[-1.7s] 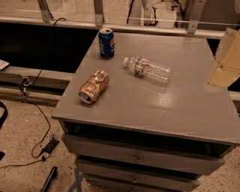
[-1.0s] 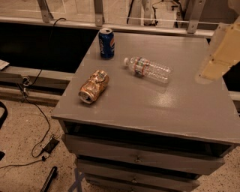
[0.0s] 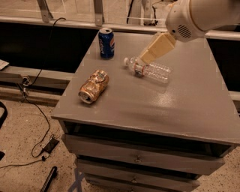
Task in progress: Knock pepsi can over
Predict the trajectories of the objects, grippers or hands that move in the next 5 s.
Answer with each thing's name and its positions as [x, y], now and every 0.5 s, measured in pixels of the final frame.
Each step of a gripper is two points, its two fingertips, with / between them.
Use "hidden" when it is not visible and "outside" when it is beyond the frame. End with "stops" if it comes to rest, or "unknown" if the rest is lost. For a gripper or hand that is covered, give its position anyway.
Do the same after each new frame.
beige two-finger gripper: [140, 62]/[150, 47] [132, 55]/[141, 40] [128, 51]/[137, 36] [125, 46]/[134, 33] [120, 38]/[128, 27] [114, 33]/[122, 25] [107, 35]/[115, 26] [103, 39]/[111, 29] [100, 41]/[107, 31] [98, 43]/[106, 32] [97, 45]/[104, 35]

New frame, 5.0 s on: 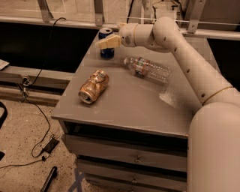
blue pepsi can: [107, 44] [107, 43] [107, 43] [110, 40] [116, 35] [129, 33] [146, 40] [161, 47] [171, 54] [171, 55] [169, 64]
beige two-finger gripper: [97, 45]/[104, 35] [98, 43]/[103, 35] [99, 40]/[102, 35] [101, 38]/[105, 33] [106, 33]/[109, 28] [119, 33]/[122, 28] [135, 43]/[138, 35] [149, 52]/[152, 42] [159, 60]/[161, 49] [159, 62]/[161, 50] [156, 72]/[158, 59]

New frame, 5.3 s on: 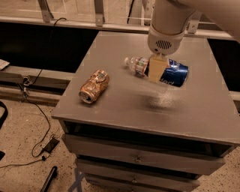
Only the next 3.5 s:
blue pepsi can: [166, 72] [160, 90] [153, 100] [152, 99] [150, 101] [148, 104] stops
beige two-finger gripper: [153, 81]/[156, 68] [148, 100]/[150, 85] [143, 111]/[144, 95] [141, 110]/[143, 95] [141, 115]/[143, 89] [141, 120]/[145, 83] [144, 120]/[148, 83] [157, 119]/[160, 82]

